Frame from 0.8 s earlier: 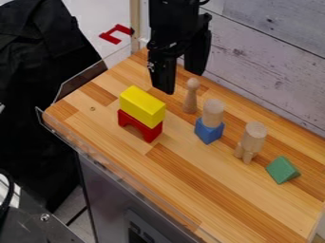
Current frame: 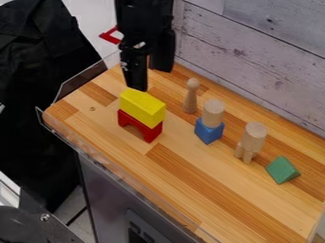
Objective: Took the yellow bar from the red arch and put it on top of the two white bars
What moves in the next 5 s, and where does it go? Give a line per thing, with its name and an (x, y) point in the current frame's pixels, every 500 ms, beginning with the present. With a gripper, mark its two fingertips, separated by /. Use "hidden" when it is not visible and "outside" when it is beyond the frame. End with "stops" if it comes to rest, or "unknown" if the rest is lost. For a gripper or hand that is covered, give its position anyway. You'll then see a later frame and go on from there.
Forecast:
yellow rectangular bar: (143, 106) (143, 106) (143, 106) (151, 98) (164, 85) (196, 87) (241, 98) (256, 104) (250, 105) (244, 107) (239, 108)
black robot gripper: (138, 89)/(162, 69) (135, 98)/(159, 80) (132, 107)/(157, 91) (140, 103)/(163, 88) (156, 89)/(175, 75) (190, 92)/(206, 77) (235, 105)/(252, 89) (249, 111)/(266, 96) (244, 113)/(261, 97) (238, 115)/(255, 99) (234, 114)/(251, 99)

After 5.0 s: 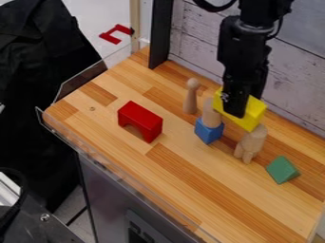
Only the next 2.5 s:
black robot gripper: (234, 114)/(251, 99) (232, 116)/(254, 98) (230, 86)/(255, 68) (204, 62)/(230, 43) (166, 58)/(192, 38) (149, 63)/(186, 45)

